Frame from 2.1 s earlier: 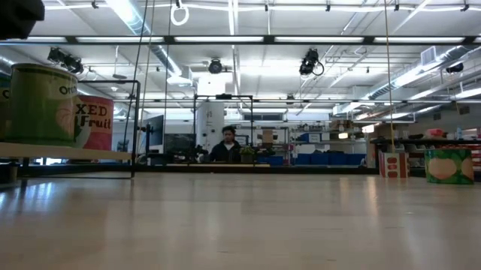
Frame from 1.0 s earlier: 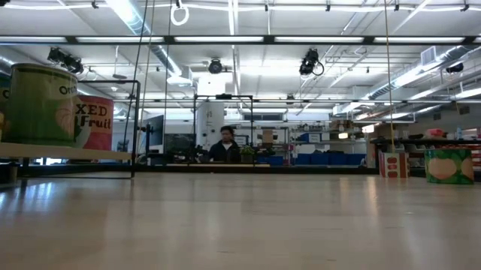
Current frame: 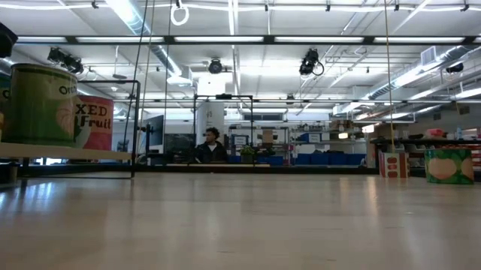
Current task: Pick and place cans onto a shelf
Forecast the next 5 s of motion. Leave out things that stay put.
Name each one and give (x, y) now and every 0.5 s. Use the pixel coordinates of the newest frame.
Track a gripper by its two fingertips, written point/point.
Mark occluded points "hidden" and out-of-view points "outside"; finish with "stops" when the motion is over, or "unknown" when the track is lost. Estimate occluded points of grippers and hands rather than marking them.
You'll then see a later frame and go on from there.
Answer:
green peach can: (449, 166) (449, 166) (449, 166) (448, 166) (441, 166) (434, 166) (365, 155) (309, 164) (299, 167) stops
robot's left gripper: outside outside outside (7, 36)/(17, 34) (111, 21)/(128, 6) (148, 14)/outside (167, 29)/(183, 13) (170, 31)/(186, 15) (184, 52)/(203, 32) (233, 80)/(242, 51) (261, 155)/(275, 161)
robot's right gripper: outside outside outside (410, 86)/(416, 85) (439, 150)/(447, 144) (431, 159)/(433, 158) (363, 107)/(363, 107) (314, 139)/(311, 138) (329, 87)/(302, 85) (360, 29)/(331, 44) (366, 35)/(335, 50)

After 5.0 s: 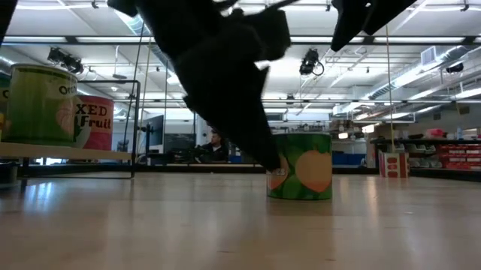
green peach can: (299, 167) (302, 155) (218, 107) hidden hidden hidden hidden hidden hidden hidden hidden
red and white tomato can: (394, 165) (394, 165) (394, 165) (394, 165) (394, 165) (394, 165) (394, 165) (394, 165) (394, 165) (396, 165) (370, 153)
robot's left gripper: (261, 155)/(275, 161) (304, 161)/(341, 159) (267, 116)/(288, 100) outside outside outside outside outside outside outside outside
robot's right gripper: (366, 35)/(335, 50) (384, 23)/(344, 46) (375, 15)/(340, 42) outside/(315, 28) outside/(305, 29) outside/(315, 26) outside/(321, 32) (354, 95)/(361, 90) (389, 143)/(400, 135) (399, 166)/(402, 160) (381, 152)/(381, 152)

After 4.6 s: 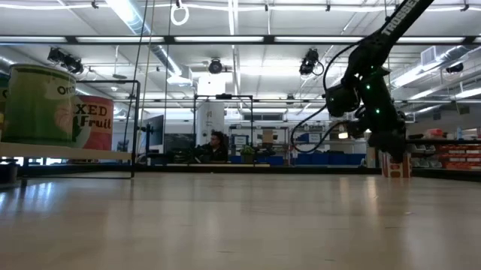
red and white tomato can: (396, 165) (364, 151) (306, 109) (295, 142) (297, 164) (295, 167) stops
robot's left gripper: outside outside outside outside outside (205, 9)/outside (153, 142)/(150, 132) (227, 115)/(238, 89) (239, 67)/(242, 51) (273, 29)/outside (281, 66)/(292, 36)
robot's right gripper: (401, 166)/(403, 162) (371, 146)/(371, 146) (325, 97)/(325, 97) (328, 134)/(322, 133) (351, 37)/(325, 40) outside outside outside outside outside outside

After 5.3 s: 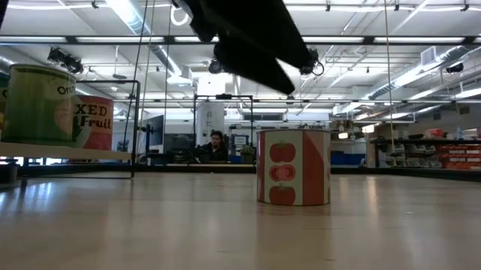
red and white tomato can: (293, 167) (298, 167) (307, 167) (241, 75) (149, 1) (32, 3) hidden hidden hidden hidden hidden
robot's left gripper: (290, 87)/(302, 62) (284, 135)/(313, 116) (295, 150)/(302, 145) (292, 103)/(292, 102) outside outside outside outside outside outside outside

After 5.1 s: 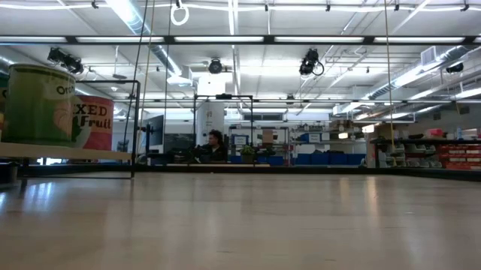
robot's left gripper: outside outside outside outside outside outside outside outside outside outside (102, 22)/(99, 20)
robot's right gripper: outside outside outside outside outside outside (379, 19)/(377, 21) outside (392, 28)/(390, 30) (391, 37)/(389, 39) (391, 37)/(389, 39)

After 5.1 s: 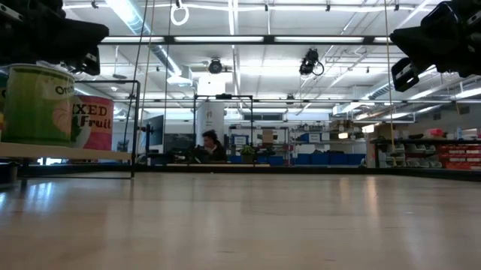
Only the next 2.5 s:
robot's left gripper: (106, 30)/(104, 28) (107, 55)/(105, 53) (108, 48)/(106, 47) stops

